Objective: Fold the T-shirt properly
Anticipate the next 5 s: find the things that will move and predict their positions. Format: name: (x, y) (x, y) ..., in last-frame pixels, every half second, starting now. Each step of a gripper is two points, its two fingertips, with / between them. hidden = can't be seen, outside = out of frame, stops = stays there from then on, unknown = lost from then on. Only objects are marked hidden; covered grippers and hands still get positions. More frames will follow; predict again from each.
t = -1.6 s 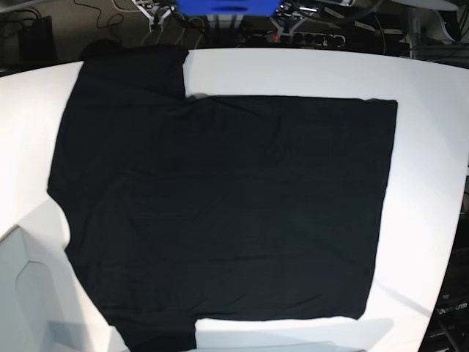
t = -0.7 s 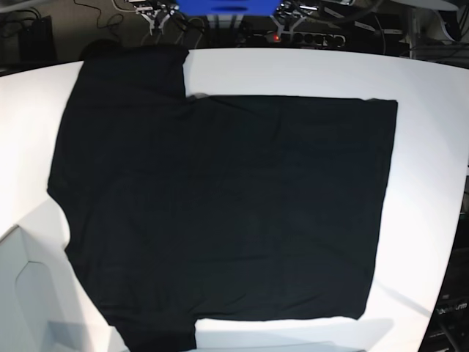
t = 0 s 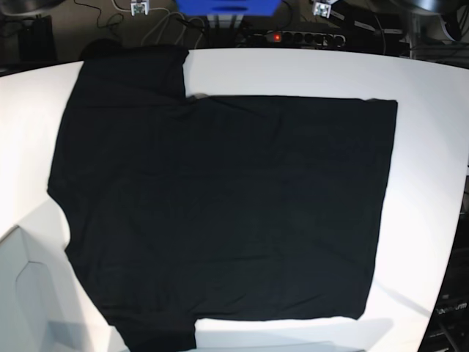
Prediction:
black T-shirt: (211, 200) (211, 200) (211, 200) (211, 200) (211, 200) (211, 200) (211, 200) (210, 199) (211, 197) (213, 201) (214, 216)
robot's left gripper: outside (342, 22)/(342, 22) (411, 81)/(379, 82) (409, 98)/(383, 106) (394, 106)/(368, 113) (381, 107)/(380, 108) (380, 107)/(380, 107) (380, 105)/(379, 105) (380, 106)/(379, 106) (402, 114)/(401, 114) (400, 139)/(399, 139)
robot's right gripper: outside (120, 11)/(119, 11) (124, 43)/(104, 44) (122, 55)/(102, 57) (119, 61)/(99, 62) (119, 68)/(99, 70) (91, 80)/(66, 80) (99, 79)/(75, 80) (86, 80)/(85, 80) (67, 99)/(65, 99) (60, 150)/(58, 150)

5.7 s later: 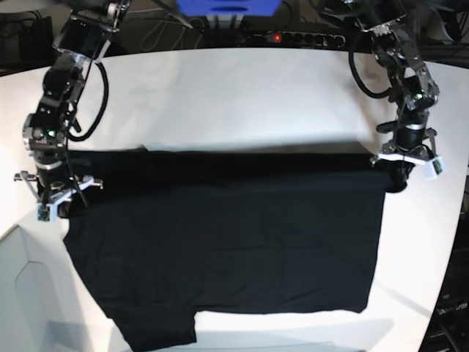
black T-shirt: (216, 236) (218, 239) (218, 240) (218, 240) (218, 240) (218, 240) (218, 240) (218, 240) (218, 240) (218, 218) (217, 238)
robot's left gripper: (399, 181)/(399, 182) (406, 196)/(405, 197) (400, 193)/(399, 193) (406, 207)/(395, 213) (424, 180)/(403, 194) (406, 169)/(387, 183) (397, 172)/(392, 177) (395, 172)/(394, 172) (395, 170)/(394, 171) (405, 150)/(404, 151) (425, 190)/(424, 190)
robot's right gripper: (66, 213)/(64, 213) (79, 224)/(78, 224) (81, 231)/(80, 231) (87, 230)/(74, 230) (85, 219)/(67, 219) (87, 197)/(69, 198) (75, 193)/(57, 193) (65, 177)/(44, 174) (64, 172)/(46, 169) (53, 154)/(50, 154) (33, 218)/(29, 218)

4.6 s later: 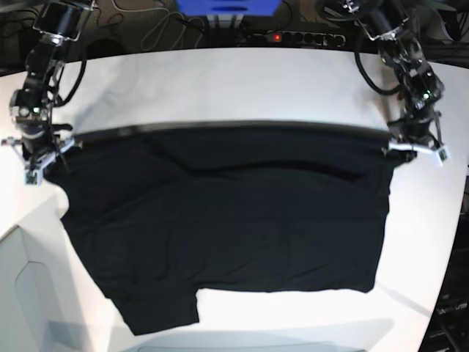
black T-shirt: (218, 214) (217, 243) (219, 219) (221, 191) (223, 164) (222, 155) stops
robot's left gripper: (409, 158)/(408, 159) (426, 191)/(425, 192) (418, 155)/(417, 156) (415, 103)/(413, 103) (417, 94)/(416, 94) (415, 85)/(414, 86) (418, 76)/(403, 83) (451, 107)/(430, 122) (446, 168)/(424, 184) (419, 210)/(396, 221) (392, 219)/(369, 227)
robot's right gripper: (49, 167)/(46, 167) (33, 222)/(29, 222) (48, 169)/(44, 169) (53, 119)/(49, 119) (54, 94)/(51, 94) (50, 84)/(47, 84) (55, 83)/(42, 84) (55, 126)/(33, 126) (92, 220)/(70, 220) (102, 232)/(82, 230) (98, 227)/(90, 226)

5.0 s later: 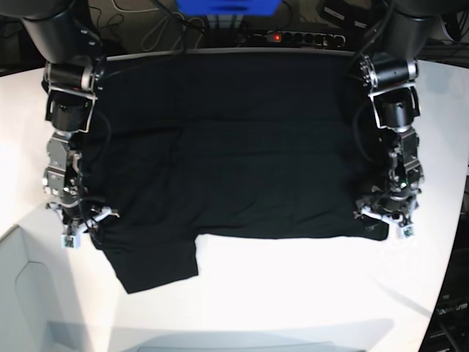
black T-shirt: (221, 153) (222, 149) (223, 145) (224, 142) (219, 127) stops
robot's left gripper: (392, 219)/(369, 227) (382, 223)/(379, 224) (385, 224)/(384, 225) (400, 204)/(398, 204) (396, 152)/(395, 152) (410, 144)/(397, 150) (425, 157)/(410, 168) (409, 161)/(394, 170) (401, 165)/(400, 166) (410, 175)/(409, 176) (410, 175)/(409, 175)
robot's right gripper: (98, 227)/(90, 226) (96, 225)/(94, 225) (91, 223)/(89, 223) (85, 217)/(82, 217) (83, 168)/(81, 168) (91, 153)/(76, 156) (98, 161)/(78, 165) (98, 161)/(78, 164) (97, 166)/(77, 170) (108, 195)/(83, 198) (110, 183)/(88, 186)

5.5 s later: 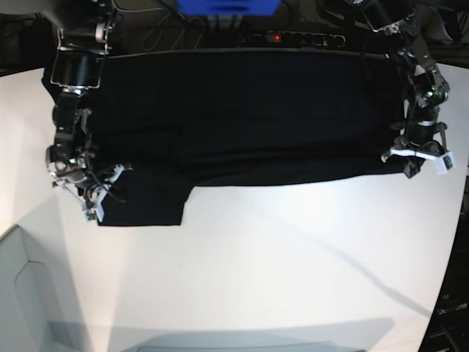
black T-shirt: (221, 125) (223, 124) (228, 116) (226, 112) (226, 108) (226, 106) (226, 106) (226, 106) (226, 106) (226, 107) (227, 113)
robot's left gripper: (411, 175)/(410, 176) (414, 178)/(413, 178) (425, 173)/(424, 173) (423, 148)/(422, 148) (418, 135)/(417, 135) (413, 125)/(412, 125) (411, 117)/(410, 117) (420, 110)/(404, 116) (409, 111)/(393, 117) (404, 107)/(391, 113) (404, 113)/(401, 114)
robot's right gripper: (106, 186)/(105, 186) (90, 204)/(88, 204) (99, 159)/(98, 160) (112, 109)/(110, 110) (72, 114)/(71, 115) (79, 89)/(77, 89) (80, 90)/(77, 92) (86, 101)/(69, 109) (108, 110)/(92, 117) (109, 109)/(93, 117) (109, 113)/(93, 120)

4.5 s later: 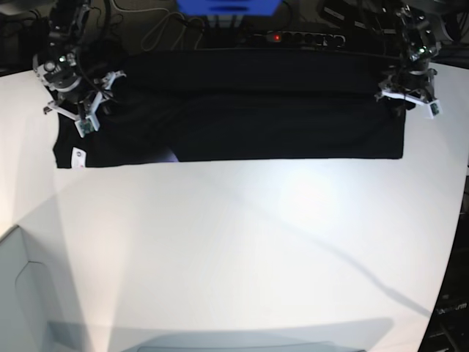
black T-shirt: (226, 107) (227, 113) (217, 117) (191, 118) (174, 118) (172, 118) (171, 119) (171, 120) (170, 121) (166, 122) (164, 122)
robot's left gripper: (404, 107)/(391, 113) (404, 113)/(401, 114) (357, 137)/(354, 137) (235, 139)/(232, 138) (183, 132)/(180, 131) (182, 143)/(159, 132) (252, 150)/(223, 141) (189, 117)/(173, 104) (192, 136)/(177, 121) (304, 135)/(287, 136) (278, 136)/(261, 140)
robot's right gripper: (109, 109)/(93, 117) (109, 113)/(93, 120) (108, 119)/(92, 126) (108, 119)/(91, 127) (108, 120)/(92, 127) (108, 120)/(92, 127) (108, 120)/(91, 127) (105, 126)/(88, 133) (102, 143)/(86, 149) (91, 134)/(69, 137) (84, 137)/(61, 140)

